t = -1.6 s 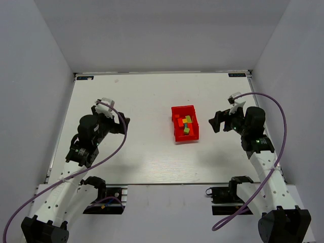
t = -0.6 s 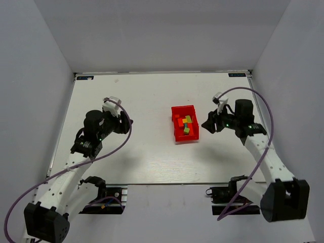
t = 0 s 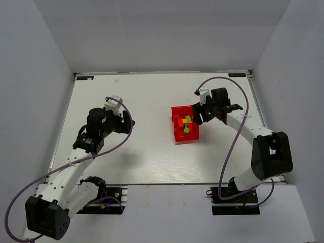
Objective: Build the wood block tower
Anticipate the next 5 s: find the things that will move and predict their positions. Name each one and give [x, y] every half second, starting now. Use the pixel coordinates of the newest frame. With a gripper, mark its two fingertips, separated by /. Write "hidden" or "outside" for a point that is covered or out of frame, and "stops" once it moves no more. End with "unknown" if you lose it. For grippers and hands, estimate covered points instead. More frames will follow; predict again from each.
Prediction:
red plastic bin: [185, 124] [187, 124] [189, 123] [193, 114] [195, 106] [194, 108] [192, 110] [191, 107] [199, 97] [213, 90] [218, 103]
yellow cube: [185, 121] [184, 122] [185, 122] [189, 115] hidden hidden [163, 128] [158, 130] stops
green rectangular block: [189, 119] [186, 119] [184, 118] [187, 110] hidden hidden hidden hidden [165, 124] stops
green cube: [186, 131] [188, 133] [190, 133] [192, 129] hidden hidden [192, 130] hidden hidden [191, 144] [191, 144]
long teal block: [186, 126] [189, 128] [193, 128] [195, 121] hidden hidden [173, 131] [170, 134] stops
long red block: [190, 129] [187, 129] [185, 128] [188, 123] hidden hidden [165, 141] [162, 143] stops
robot's left gripper: [124, 118]/[134, 121] [125, 119]/[133, 121] [133, 121]/[133, 121] [139, 121]/[142, 122] [140, 122]/[144, 123] [138, 120]/[142, 122] stops
robot's right gripper: [193, 120]/[201, 115] [192, 120]/[197, 117] [195, 116]/[196, 115] [200, 104]/[201, 104] [199, 99]/[200, 98] [189, 105]/[189, 104] [188, 106]/[188, 105] [185, 106]/[185, 106] [199, 89]/[199, 88] [218, 88]/[220, 88] [225, 100]/[227, 100]

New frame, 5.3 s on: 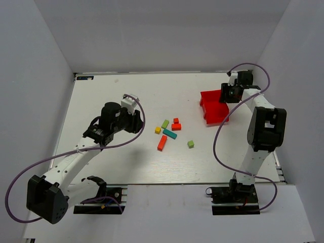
robot's left gripper: [138, 121]/[144, 124] [142, 124]/[149, 127] [155, 124]/[157, 125] [156, 123]/[162, 128] [161, 132]/[166, 137] [159, 141]/[164, 146] [157, 141]/[164, 146] [157, 127]/[164, 133] [155, 124]/[162, 129] [154, 127]/[161, 131] [155, 128]/[161, 132]
robot's right gripper: [220, 102]/[227, 101] [227, 93]/[243, 90] [211, 99]/[211, 99] [191, 110]/[194, 106] [192, 114]/[195, 111] [192, 115]/[195, 111] [192, 115]/[195, 111] [192, 116]/[195, 112] stops

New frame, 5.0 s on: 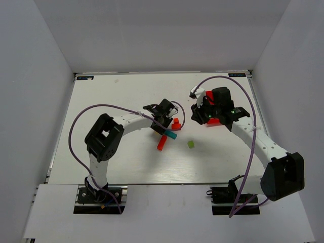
yellow cube: [158, 130] [155, 127] [154, 125] [154, 124] [154, 122] stops
robot's left gripper: [155, 128]/[161, 132] [155, 128]/[158, 130] [151, 117]/[154, 119] [154, 113]/[155, 116] [153, 120]/[153, 123] [154, 118]/[154, 121] [155, 118]/[155, 121] [155, 118]/[155, 122] [155, 118]/[155, 122] stops

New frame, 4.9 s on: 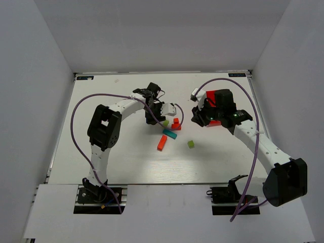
robot's left gripper: [155, 116]/[155, 124] [153, 115]/[154, 128] [148, 98]/[153, 109] [133, 109]/[141, 113] [131, 110]/[141, 114] [130, 111]/[140, 115] [128, 113]/[138, 117] stops
robot's right gripper: [192, 119]/[195, 115] [192, 119]/[195, 115] [192, 123]/[196, 117] [189, 131]/[194, 126] [185, 131]/[190, 126] [174, 120]/[175, 117] [166, 117]/[163, 109] [168, 120]/[164, 114] [169, 124]/[165, 119] [168, 126]/[163, 121] [167, 127]/[164, 124]

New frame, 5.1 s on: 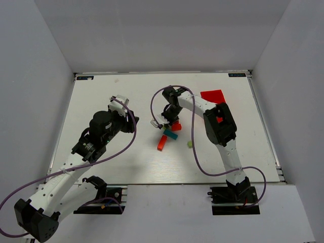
green rectangular block: [166, 126] [169, 132] [164, 121] stops
long teal block: [171, 135] [177, 140] stops
robot's right gripper: [167, 127]/[165, 125] [172, 134]/[169, 131] [164, 122]/[163, 119] [164, 124]/[163, 120] [163, 123]/[163, 120] stops

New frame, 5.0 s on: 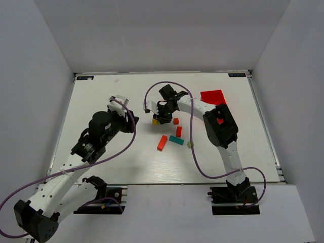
robot's left gripper: [128, 113]/[138, 117] [128, 113]/[138, 117] [128, 113]/[138, 117] [127, 113]/[139, 117] [134, 119]/[134, 119] [134, 119]/[136, 120] stops
robot's right gripper: [161, 123]/[161, 119] [161, 125]/[161, 118] [163, 126]/[162, 118] [171, 114]/[171, 111] [185, 129]/[194, 119] [190, 146]/[196, 140] [187, 145]/[194, 139] [189, 144]/[192, 142] [187, 127]/[189, 124] [177, 122]/[177, 118] [167, 114]/[167, 110]

